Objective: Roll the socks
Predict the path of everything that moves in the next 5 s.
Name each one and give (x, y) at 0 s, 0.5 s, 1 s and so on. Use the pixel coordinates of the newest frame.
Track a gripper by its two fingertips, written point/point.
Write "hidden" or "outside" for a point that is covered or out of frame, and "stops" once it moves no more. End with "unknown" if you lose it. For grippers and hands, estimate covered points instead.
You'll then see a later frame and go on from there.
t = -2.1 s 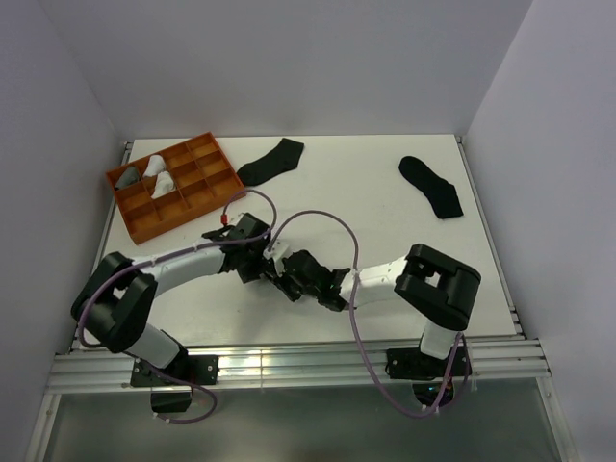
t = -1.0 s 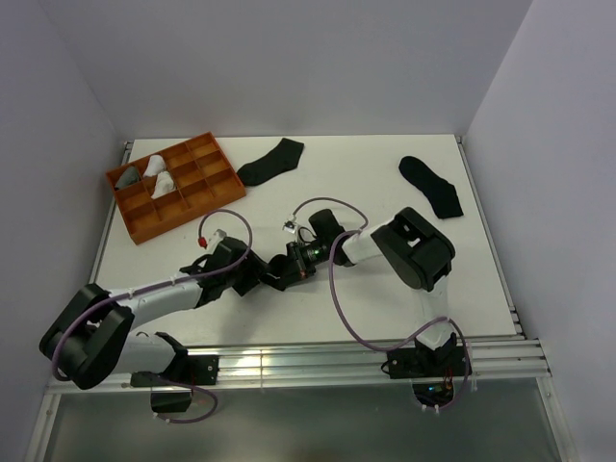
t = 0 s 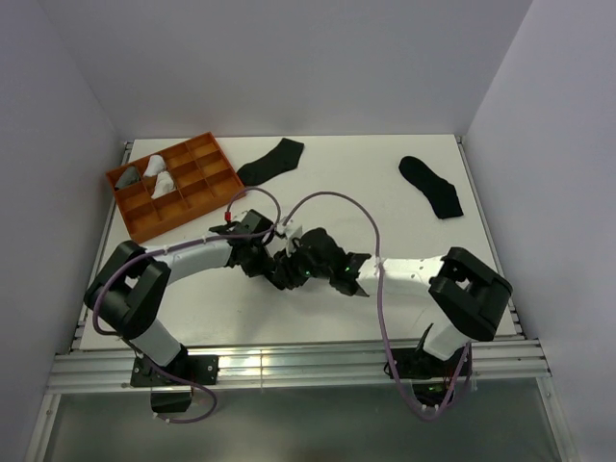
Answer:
robot's left gripper: (263, 272)/(270, 268) (265, 271)/(273, 268) (265, 271)/(273, 268) (253, 268)/(275, 258) (242, 267)/(262, 251) (256, 281)/(273, 266) (264, 275)/(267, 272) (265, 272)/(269, 271) (266, 272)/(269, 271) (266, 272)/(269, 271) (254, 273)/(273, 265)
robot's right gripper: (274, 276)/(282, 269) (277, 284)/(284, 275) (275, 284)/(278, 280) (275, 282)/(275, 282) (277, 283)/(277, 283) (279, 286)/(279, 286) (280, 287)/(280, 287) (272, 275)/(279, 267) (275, 292)/(283, 282) (274, 289)/(279, 283) (279, 284)/(279, 284)

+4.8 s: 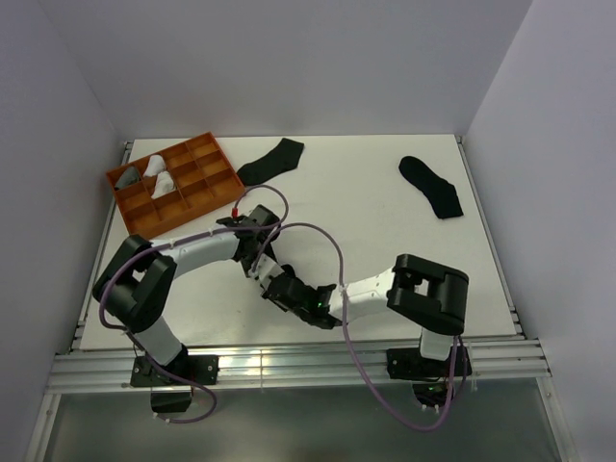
robot's left gripper: (260, 274)/(273, 270) (248, 263)/(268, 248) (257, 281)/(274, 267) (265, 276)/(279, 263) (272, 272)/(279, 267) (273, 269)/(278, 266) (271, 269)/(278, 266) (263, 269)/(277, 264) (237, 265)/(260, 247) (253, 281)/(271, 267) (265, 273)/(272, 268)
robot's right gripper: (276, 286)/(276, 286) (281, 282)/(281, 282) (283, 282)/(283, 282) (287, 280)/(287, 280) (289, 277)/(289, 277) (290, 270)/(297, 266) (283, 283)/(291, 275) (283, 276)/(283, 276) stops

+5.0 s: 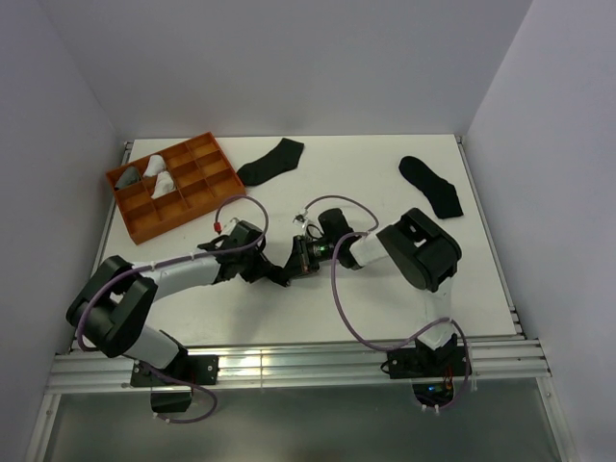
black sock: (273, 273) (273, 271) (269, 268) (267, 266) (267, 270) (270, 273) (268, 272) (243, 244) (214, 217) (136, 194) (134, 196)
robot's left gripper: (265, 273)/(272, 268) (266, 269)/(273, 266) (266, 269)/(273, 266) (266, 270)/(273, 267) (257, 273)/(275, 265) (258, 278)/(273, 266) (263, 275)/(275, 265) (268, 269)/(269, 268) (207, 208)/(209, 207) (133, 177)/(135, 176) (132, 189)/(135, 189)
robot's right gripper: (280, 278)/(281, 278) (282, 277)/(291, 270) (279, 285)/(287, 274) (279, 283)/(284, 275) (278, 278)/(278, 278) (277, 279)/(277, 279) (278, 279)/(278, 279) (276, 280)/(283, 276) (284, 270)/(299, 259) stops

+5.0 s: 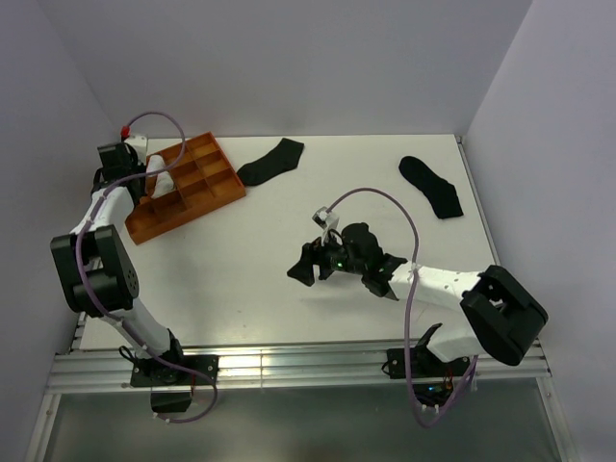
robot's left gripper: (132, 188)/(134, 188) (134, 195)/(136, 196) (130, 182)/(132, 183) (132, 193)/(134, 194) (133, 200)/(136, 201) (129, 198)/(138, 201) (131, 195)/(144, 199) (122, 185)/(135, 188) (131, 189)/(135, 190) (133, 191)/(141, 191) (108, 137)/(125, 133)
robot's right gripper: (288, 272)/(303, 260) (288, 275)/(303, 263) (287, 276)/(302, 265) (286, 278)/(300, 267) (286, 279)/(301, 267) (285, 278)/(300, 266) (285, 279)/(299, 266) (284, 280)/(299, 267) (284, 281)/(299, 269) (285, 276)/(302, 262) (319, 209)/(348, 204)

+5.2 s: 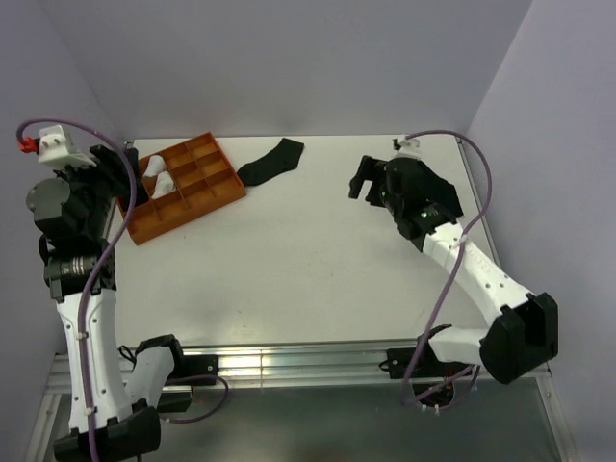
black sock: (431, 187) (431, 187) (429, 188) (405, 201) (347, 232) (311, 251) (313, 248) (319, 245) (325, 247) (319, 245) (306, 241)
robot's left gripper: (113, 154)/(134, 149) (165, 219)/(196, 214) (177, 229)/(207, 225) (172, 227)/(203, 224) (169, 228)/(200, 225) (167, 228)/(198, 225) (163, 230)/(195, 223) (158, 234)/(190, 223) stops
robot's right gripper: (353, 182)/(384, 189) (430, 174)/(450, 193) (432, 194)/(444, 207) (409, 207)/(422, 220) (335, 246)/(353, 256) (270, 219)/(290, 222) (295, 223)/(310, 222) (325, 218)/(339, 222) (325, 223)/(343, 223) (324, 251)/(340, 246) (301, 247)/(317, 239)

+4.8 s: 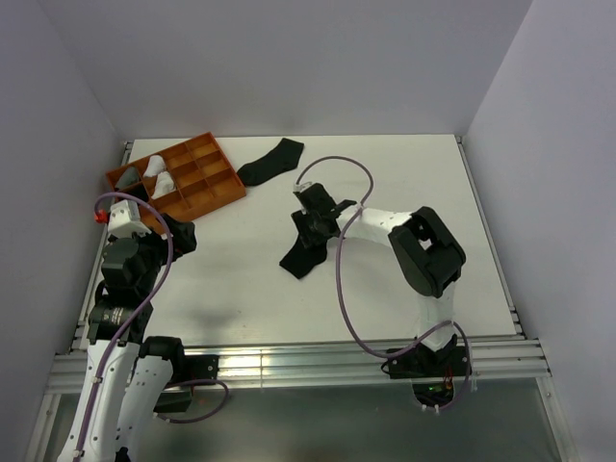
black sock: (307, 242) (304, 241) (306, 241) (307, 240) (305, 240) (289, 250) (282, 253) stops
robot's left gripper: (159, 235)/(191, 223) (159, 235)/(191, 223) (159, 235)/(190, 223) (159, 235)/(191, 223) (175, 237)/(204, 225) (215, 259)/(238, 245) (238, 279)/(258, 266) (242, 282)/(258, 267) (244, 283)/(253, 275) (251, 282)/(259, 275) (258, 277)/(263, 272)
robot's right gripper: (306, 243)/(321, 237) (283, 257)/(301, 244) (285, 279)/(299, 264) (286, 273)/(296, 263) (293, 267)/(293, 267) (274, 285)/(274, 285) stops

